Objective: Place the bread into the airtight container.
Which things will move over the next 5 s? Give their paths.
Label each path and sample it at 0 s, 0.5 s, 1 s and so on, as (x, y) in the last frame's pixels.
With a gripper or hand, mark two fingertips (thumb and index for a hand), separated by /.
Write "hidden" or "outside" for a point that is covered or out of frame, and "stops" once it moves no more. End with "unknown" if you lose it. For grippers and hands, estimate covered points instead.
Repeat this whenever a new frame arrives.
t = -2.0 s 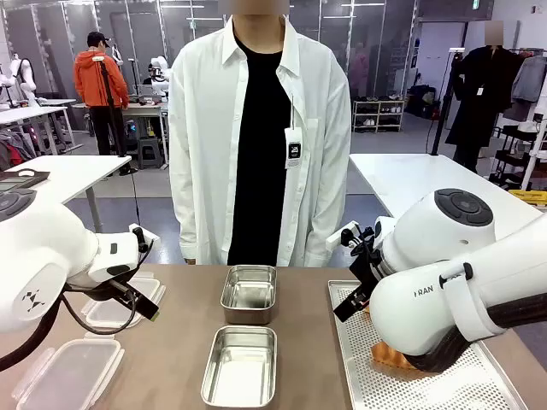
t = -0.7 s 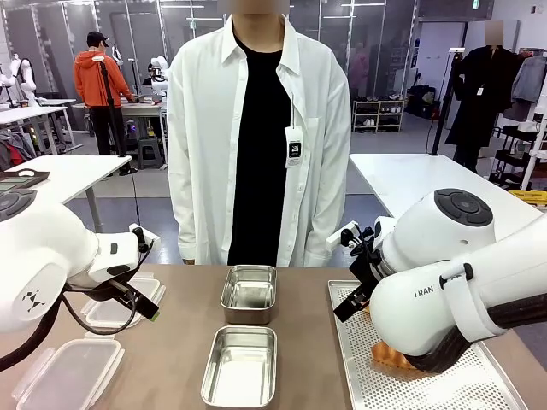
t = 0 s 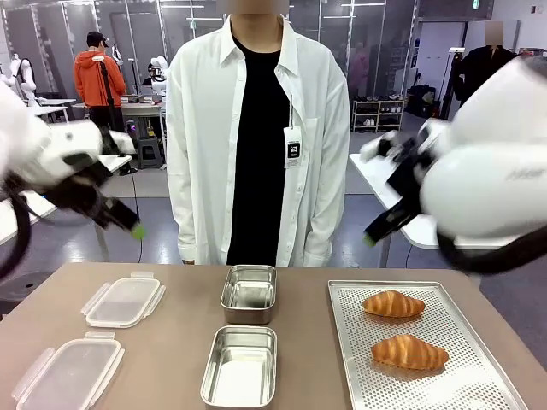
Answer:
robot's left gripper: (142, 233)/(112, 222) (34, 163)/(12, 161) outside stops
robot's right gripper: (407, 217)/(374, 235) (537, 164)/(504, 171) outside outside outside outside (473, 246)/(486, 288) (453, 293)/(466, 331) (448, 297)/(459, 334) (445, 300)/(456, 337) (424, 325)/(435, 360)

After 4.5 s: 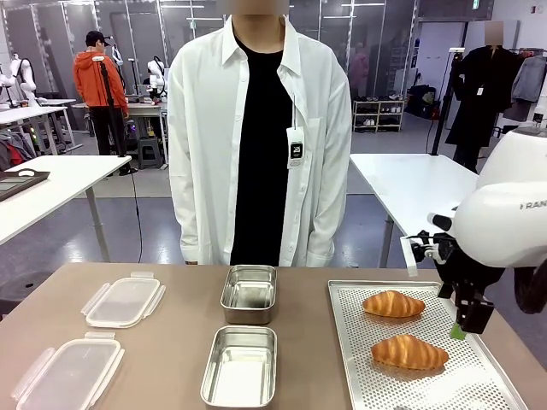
large croissant: (409, 353) (409, 353) (409, 353) (409, 352) (409, 351) (398, 340) (377, 331) (320, 344) (259, 355) (241, 355) (243, 349)
hand on the left: (200, 279)/(196, 294) (200, 279)/(196, 294) (200, 279)/(196, 294) (200, 279)/(196, 294) (201, 279)/(196, 294) (200, 279)/(196, 294) (200, 279)/(195, 294) (198, 280)/(194, 295) (195, 280)/(190, 295) (190, 280)/(185, 295) (187, 281)/(183, 295)
robot's right gripper: (445, 300)/(456, 337) (424, 325)/(435, 360) (412, 330)/(423, 363) (410, 334)/(418, 366) (408, 347)/(414, 368) (404, 339)/(408, 355) (383, 329)/(385, 345) (326, 343)/(324, 361) (260, 354)/(256, 373) (248, 354)/(242, 372) (249, 352)/(243, 370)

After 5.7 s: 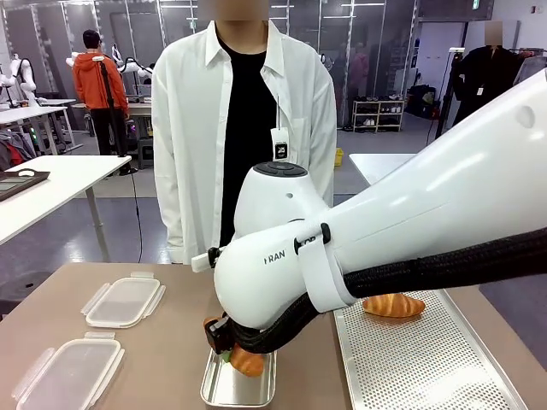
large croissant: (234, 347) (238, 351) (242, 356) (246, 362) (250, 372) stops
hand on the left: (186, 281)/(182, 296) (188, 281)/(184, 295) (189, 280)/(185, 295) (191, 280)/(186, 295) (191, 279)/(186, 294) (193, 279)/(189, 294) (196, 279)/(191, 294) (196, 280)/(192, 295) (199, 276)/(196, 290) (191, 273)/(187, 284) (148, 331)/(132, 339)
hand on the right: outside outside outside outside outside outside outside outside outside (284, 263)/(282, 273) (257, 274)/(251, 287)
robot's right gripper: (245, 348)/(227, 358) (259, 355)/(237, 358) (260, 366)/(237, 369) (264, 359)/(226, 364) (265, 358)/(221, 364) (265, 358)/(222, 364) (265, 358)/(222, 364) (265, 356)/(221, 362) (267, 302)/(218, 311) (358, 235)/(315, 249) (506, 197)/(473, 215)

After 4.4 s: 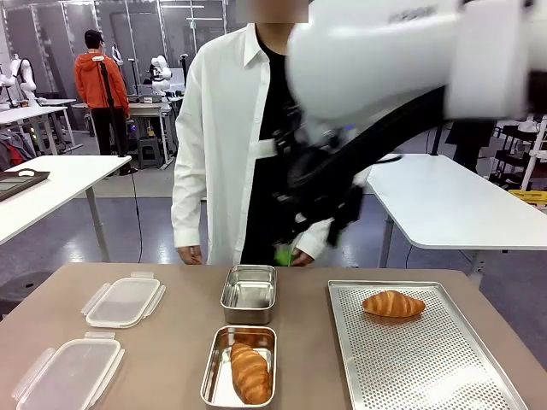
large clear plastic lid: (68, 376) (68, 376) (92, 361) (199, 313) (243, 362) (241, 364) stops
hand on the left: (200, 261)/(198, 273) (157, 319)/(143, 328) (130, 345)/(109, 355) (170, 281)/(157, 300) (212, 348)/(196, 361) (211, 352)/(200, 366) (209, 353)/(200, 368) (198, 339)/(190, 356) (188, 325)/(179, 345) (219, 284)/(213, 301) (269, 249)/(266, 261)
hand on the right: (289, 261)/(288, 270) (262, 271)/(257, 284) (246, 282)/(238, 298) (268, 303)/(266, 323) (274, 358)/(292, 384) (272, 357)/(285, 389) (279, 345)/(288, 382) (319, 291)/(329, 323) (360, 237)/(370, 264) outside (369, 273)/(373, 289)
robot's right gripper: (333, 246)/(287, 259) (480, 202)/(445, 220) (529, 211)/(502, 232) (487, 234)/(465, 257) (433, 252)/(417, 265) outside outside outside stops

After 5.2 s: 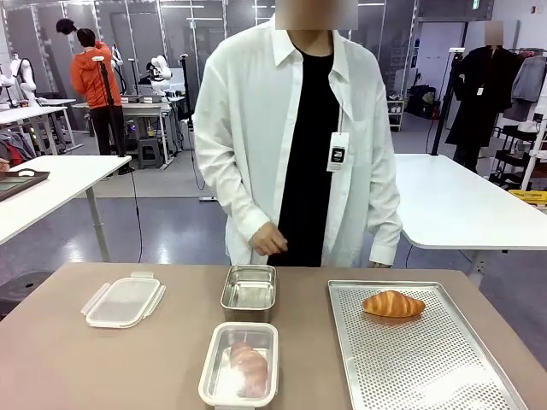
hand on the left: (286, 243)/(285, 252) (241, 259)/(237, 270) (215, 265)/(209, 278) (204, 268)/(198, 281) (209, 269)/(204, 283) (212, 269)/(207, 282) (213, 268)/(208, 281) stops
hand on the right: (369, 273)/(373, 289) (338, 276)/(341, 291) outside outside outside outside outside (305, 278)/(309, 293) stops
robot's right gripper: outside (527, 219)/(527, 251) (446, 243)/(458, 278) (438, 257)/(446, 290) (439, 254)/(448, 287) (428, 262)/(436, 295) (407, 267)/(414, 296) (400, 273)/(407, 300) (395, 276)/(400, 302) (393, 283)/(398, 308) (395, 294)/(399, 317)

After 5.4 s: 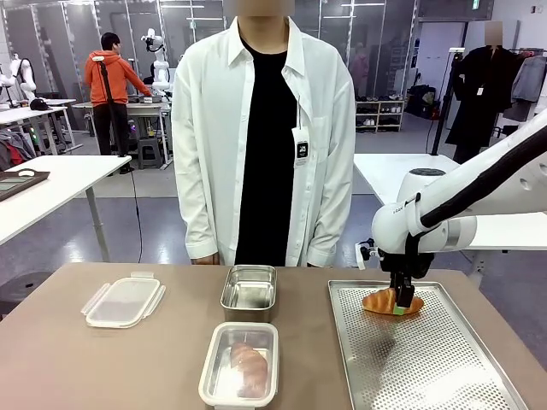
small croissant: (393, 302) (392, 298) (385, 275) (335, 274) (285, 278) (263, 281) (260, 278) (258, 273) (257, 272) (257, 278) (253, 282)
robot's right gripper: (395, 295)/(398, 312) (395, 298)/(396, 304) (386, 276)/(386, 281) (334, 271)/(334, 276) (283, 279)/(282, 284) (266, 280)/(265, 285) (266, 280)/(265, 285) (256, 265)/(252, 268) (265, 270)/(259, 272) (259, 275)/(253, 276) (261, 284)/(244, 285)

